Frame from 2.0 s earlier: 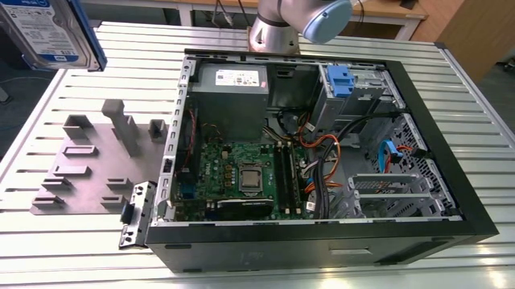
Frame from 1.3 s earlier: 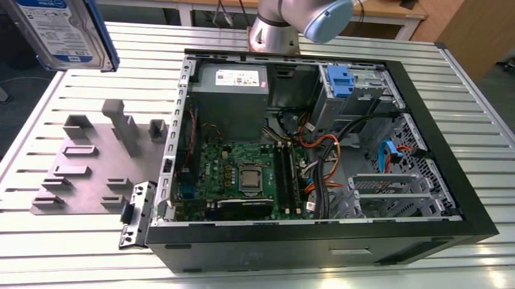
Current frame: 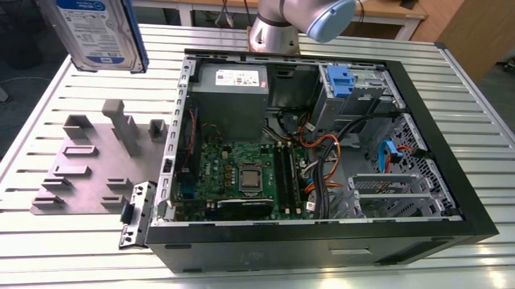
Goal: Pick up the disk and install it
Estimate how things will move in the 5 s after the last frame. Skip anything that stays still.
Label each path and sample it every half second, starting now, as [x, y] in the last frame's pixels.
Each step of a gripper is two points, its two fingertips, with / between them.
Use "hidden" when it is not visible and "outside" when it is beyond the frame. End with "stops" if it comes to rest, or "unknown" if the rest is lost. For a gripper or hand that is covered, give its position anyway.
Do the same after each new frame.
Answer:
hard disk in blue caddy: [94, 27] [110, 27] [125, 28] [141, 28] [157, 29] [173, 29] [189, 30] [204, 31] [220, 31] [236, 32] [251, 33]
gripper: outside outside outside outside/[133, 1] outside/[151, 2] outside/[169, 3] outside/[187, 4] outside/[204, 5] outside/[222, 6] outside/[238, 7] outside/[253, 7]

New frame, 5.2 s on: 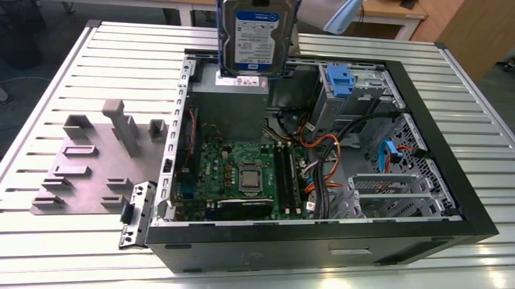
hard disk in blue caddy: [257, 33] [270, 34] [282, 34] [286, 35] [288, 35] [288, 35] [289, 38] [290, 41] [291, 44] [293, 50] [295, 58]
gripper: outside/[259, 8] outside/[275, 9] outside/[288, 9] outside/[295, 10] outside/[296, 10] [294, 0]/[296, 10] [294, 2]/[296, 12] [295, 5]/[297, 15] [296, 9]/[299, 20] [298, 15]/[300, 26] [300, 22]/[302, 33]

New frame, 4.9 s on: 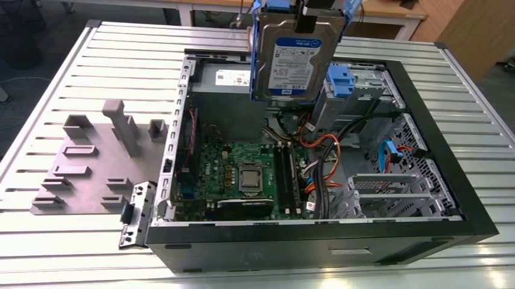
hard disk in blue caddy: [295, 56] [297, 64] [298, 71] [300, 79] [303, 89] [305, 98] [307, 106] [309, 112] [310, 116] [311, 120] [312, 124]
gripper: [299, 20]/[302, 32] [301, 27]/[304, 40] [303, 35]/[307, 48] [306, 43]/[309, 57] [308, 51]/[312, 66] [311, 60]/[314, 75] [313, 68]/[317, 84] [315, 75]/[319, 93] [317, 82]/[322, 100] [319, 87]/[324, 106] [320, 89]/[325, 108]

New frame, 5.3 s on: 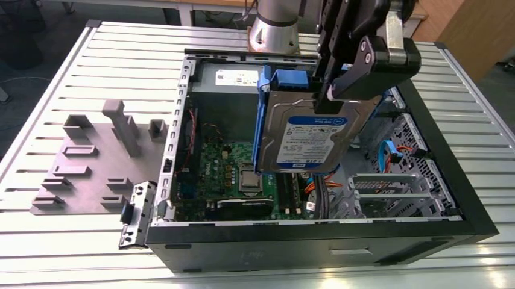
hard disk in blue caddy: [312, 127] [323, 127] [334, 128] [346, 128] [359, 129] [374, 130] [389, 132] [397, 135] [405, 138] [412, 140] [419, 143]
gripper: [320, 89]/[325, 108] [324, 89]/[329, 108] [340, 91]/[345, 110] [356, 92]/[363, 111] [372, 93]/[379, 111] [389, 94]/[398, 112] [404, 96]/[413, 114] [416, 100]/[425, 118] [427, 103]/[437, 122] [438, 106]/[448, 125] [448, 109]/[459, 128]

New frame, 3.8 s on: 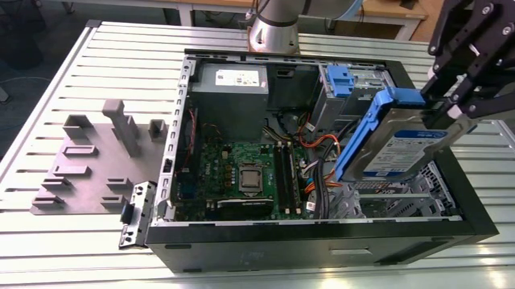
hard disk in blue caddy: [402, 137] [409, 140] [416, 142] [423, 144] [428, 146] [428, 146] [427, 147] stops
gripper: [423, 102]/[432, 120] [433, 105]/[444, 124] [444, 108]/[455, 127] [452, 110]/[463, 129] [452, 112]/[464, 131] [454, 113]/[465, 132] [453, 114]/[464, 133] [451, 115]/[462, 133] stops

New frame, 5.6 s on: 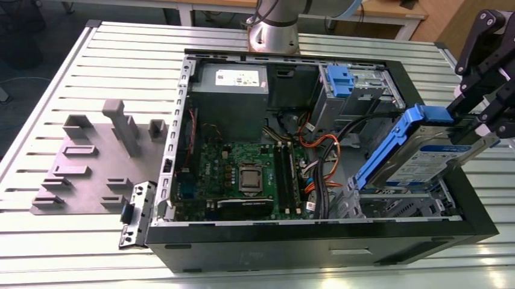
hard disk in blue caddy: [424, 149] [424, 149] [424, 149] [423, 149] [422, 150] [422, 151] [421, 153] [419, 155] [418, 157] [416, 160] [414, 162]
gripper: [449, 117]/[460, 136] [449, 117]/[459, 135] [448, 117]/[459, 135] [447, 117]/[458, 135] [446, 118]/[456, 137] [445, 119]/[455, 138] [444, 120]/[454, 139] [442, 123]/[451, 141] [439, 126]/[449, 144] [436, 129]/[445, 147] [433, 132]/[442, 150]

